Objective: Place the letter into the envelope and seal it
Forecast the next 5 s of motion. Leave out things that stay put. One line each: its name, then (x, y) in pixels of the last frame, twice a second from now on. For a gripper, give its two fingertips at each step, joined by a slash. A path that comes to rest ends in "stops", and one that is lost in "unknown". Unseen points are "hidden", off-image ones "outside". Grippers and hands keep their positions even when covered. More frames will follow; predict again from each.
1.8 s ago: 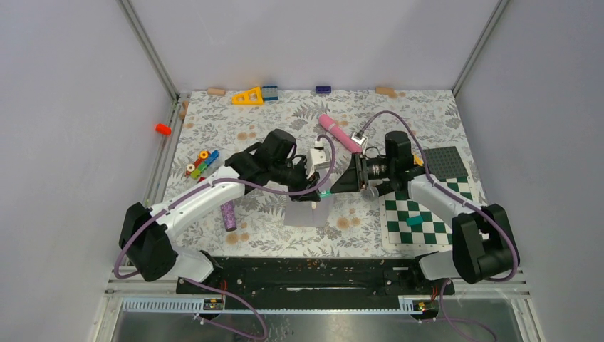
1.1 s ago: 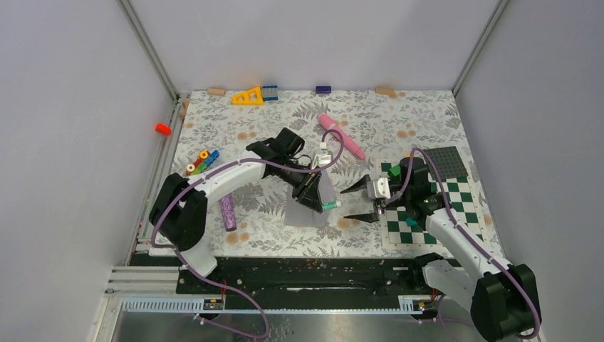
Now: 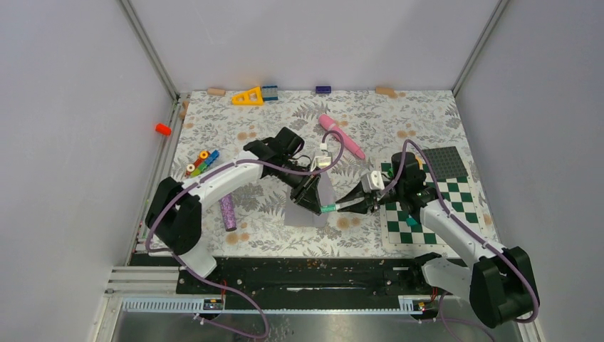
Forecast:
green and white glue stick: (328, 209) (326, 199) (326, 197) (326, 199) (327, 200) (326, 200) (326, 193) (326, 186) (326, 182) (314, 179) (311, 181)
robot's left gripper: (321, 210)/(321, 212) (315, 201)/(316, 205) (320, 198)/(321, 202) (320, 203)/(320, 206) (320, 203)/(321, 207) (320, 203)/(321, 207) (320, 204)/(320, 207) (310, 176)/(316, 196) (292, 167)/(305, 173) (299, 175)/(301, 175) (300, 177)/(300, 177)
robot's right gripper: (337, 210)/(336, 204) (329, 195)/(329, 193) (328, 190)/(327, 185) (330, 200)/(331, 192) (327, 206)/(328, 200) (326, 204)/(326, 199) (325, 204)/(325, 200) (326, 204)/(327, 201) (328, 181)/(330, 177) (314, 182)/(315, 177) (312, 184)/(315, 180)

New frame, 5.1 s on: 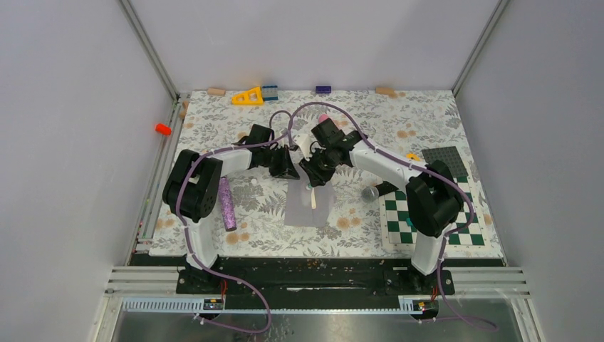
robot's left gripper: (299, 177)/(299, 177) (299, 181)/(299, 181) (300, 181)/(300, 181) (300, 181)/(300, 181) (300, 181)/(300, 181) (295, 173)/(300, 171) (297, 179)/(297, 179) (295, 196)/(295, 196) stops

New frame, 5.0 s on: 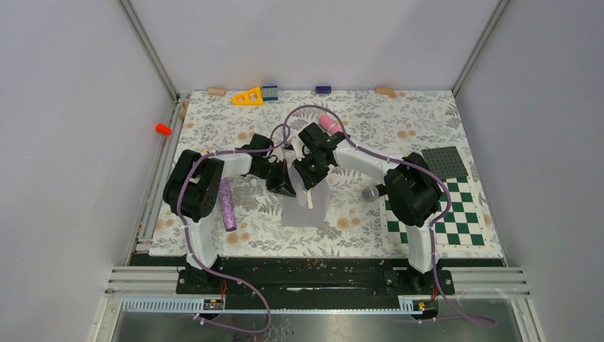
green and white glue stick: (308, 185) (309, 181) (308, 185) (308, 188) (309, 187) (310, 186) (310, 189) (310, 192) (312, 197) stops
robot's right gripper: (308, 188)/(311, 185) (309, 183)/(312, 180) (308, 184)/(312, 181) (308, 192)/(310, 188) (310, 192)/(313, 188) (309, 188)/(312, 184) (308, 189)/(311, 185) (310, 193)/(313, 190) (313, 200)/(316, 196) stops

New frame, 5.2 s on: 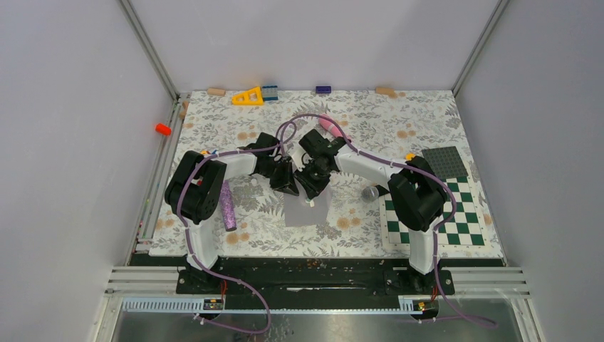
green and white glue stick: (311, 196) (308, 188) (308, 184) (307, 186) (305, 185) (304, 184) (304, 183) (303, 182) (302, 180) (305, 183) (310, 189)
robot's right gripper: (310, 197)/(313, 194) (308, 190)/(311, 187) (307, 184)/(310, 180) (305, 190)/(308, 186) (304, 188)/(307, 185) (302, 186)/(305, 182) (302, 186)/(305, 183) (299, 182)/(303, 179) (298, 182)/(302, 179) (303, 186)/(307, 183) (309, 192)/(312, 188)

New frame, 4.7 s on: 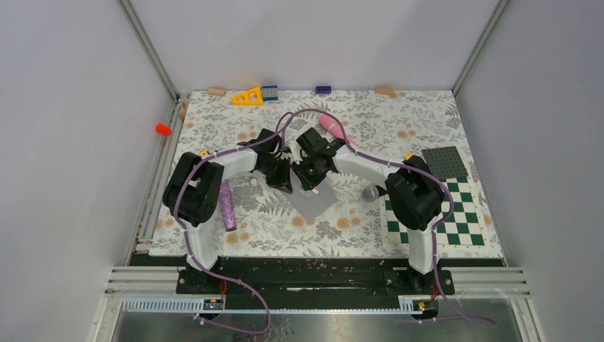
robot's right gripper: (306, 189)/(309, 185) (313, 194)/(316, 191) (318, 198)/(321, 194) (312, 193)/(315, 189) (305, 190)/(308, 186) (312, 197)/(315, 193) (316, 202)/(320, 198) (307, 193)/(310, 190) (307, 188)/(311, 185) (307, 184)/(311, 181) (310, 188)/(314, 185)

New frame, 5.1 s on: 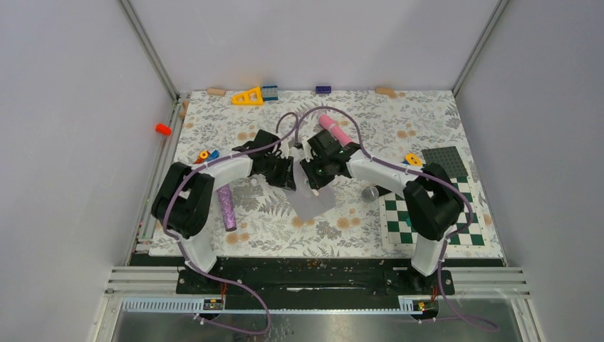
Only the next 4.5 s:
green and white glue stick: (311, 182) (305, 181) (306, 177) (310, 171) (309, 171) (309, 177) (308, 175) (306, 165) (305, 171) (305, 177)
robot's left gripper: (291, 188)/(296, 188) (301, 162)/(301, 162) (304, 172)/(304, 172) (305, 176)/(306, 177) (299, 165)/(299, 165) (304, 172)/(304, 172) (305, 171)/(305, 171) (283, 179)/(283, 179) (287, 182)/(287, 182) (294, 184)/(294, 184)
robot's right gripper: (312, 186)/(316, 183) (306, 187)/(309, 184) (305, 179)/(309, 177) (306, 171)/(310, 170) (308, 175)/(312, 173) (308, 178)/(312, 177) (309, 174)/(313, 172) (305, 165)/(309, 163) (300, 174)/(304, 171) (304, 179)/(308, 177)

